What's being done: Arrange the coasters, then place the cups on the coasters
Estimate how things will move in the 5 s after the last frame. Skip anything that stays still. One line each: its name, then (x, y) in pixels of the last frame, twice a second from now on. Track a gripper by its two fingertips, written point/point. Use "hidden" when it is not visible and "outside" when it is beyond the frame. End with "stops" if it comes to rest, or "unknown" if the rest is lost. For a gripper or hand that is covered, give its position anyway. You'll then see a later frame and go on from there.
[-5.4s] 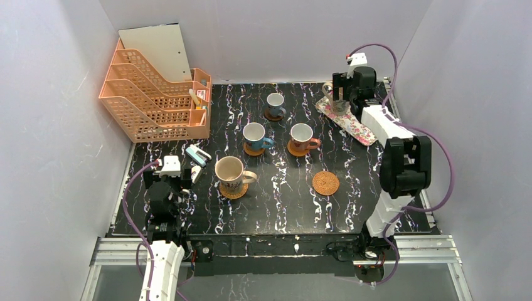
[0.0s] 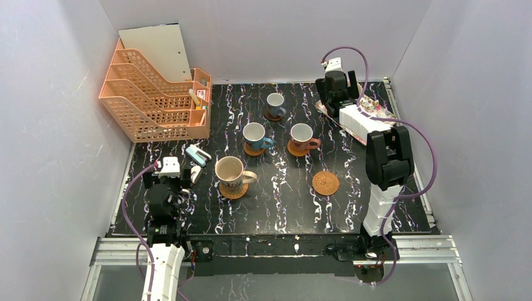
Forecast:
right gripper: (320, 81)/(352, 72) (319, 83)/(350, 73) (317, 85)/(348, 74) (323, 87)/(354, 77) (333, 88)/(366, 81) (340, 90)/(370, 84) (343, 92)/(370, 88) (347, 95)/(369, 91) (351, 98)/(368, 95) (354, 100)/(368, 98) (358, 103)/(367, 101)

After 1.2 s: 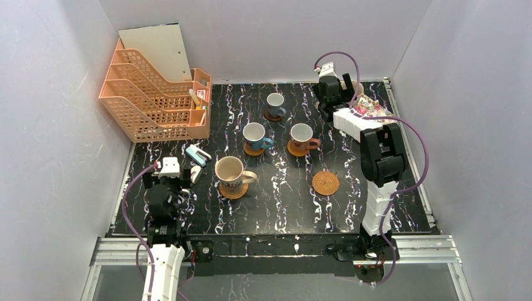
right gripper: (317, 86)/(347, 75) (327, 87)/(359, 79) (337, 88)/(371, 82) (341, 91)/(370, 86) (345, 93)/(369, 89) (348, 96)/(369, 93) (352, 99)/(368, 96) (356, 101)/(367, 99) (360, 104)/(367, 103) stops

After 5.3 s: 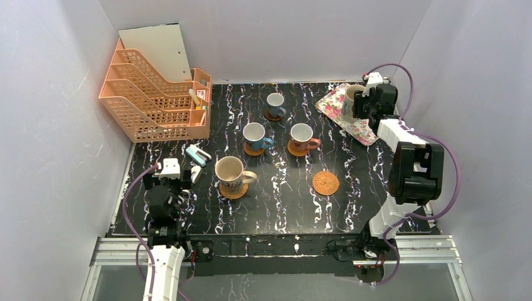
right gripper: (357, 105)/(366, 104) (357, 105)/(365, 104) (357, 105)/(364, 104) (358, 106)/(363, 104) (358, 106)/(363, 104) (359, 111)/(364, 109) (361, 116)/(365, 114) (361, 114)/(366, 112) (362, 111)/(366, 108) (362, 113)/(367, 109) (368, 113)/(371, 109)

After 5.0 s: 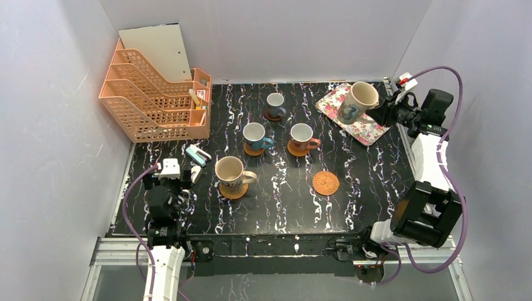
tall cream mug with blue pattern: (358, 103) (355, 119) (348, 139) (343, 152) (340, 155) (338, 155) (339, 157) (337, 161) (334, 164) stops
left gripper: (147, 175)/(187, 172) (147, 175)/(187, 172) (147, 175)/(187, 172) (149, 169)/(188, 167) (135, 174)/(180, 171) (124, 179)/(175, 177) stops
right gripper: (368, 113)/(372, 109) (366, 128)/(369, 124) (359, 150)/(363, 145) (353, 162)/(356, 159) (350, 166)/(353, 163) (348, 167)/(352, 164) (348, 168)/(352, 165) (347, 171)/(350, 167) (344, 174)/(347, 170) stops

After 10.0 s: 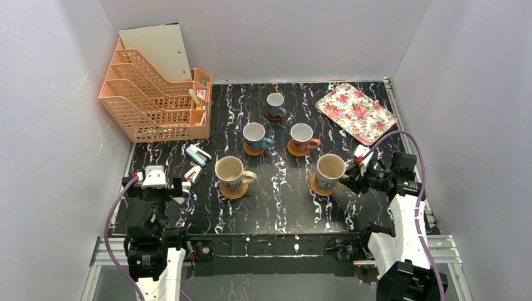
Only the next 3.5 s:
right gripper: (339, 181)/(345, 175) (339, 184)/(346, 173) (339, 187)/(347, 172) (342, 183)/(351, 169) (350, 182)/(359, 172) (357, 188)/(354, 172) (361, 189)/(359, 169) (362, 190)/(360, 170)

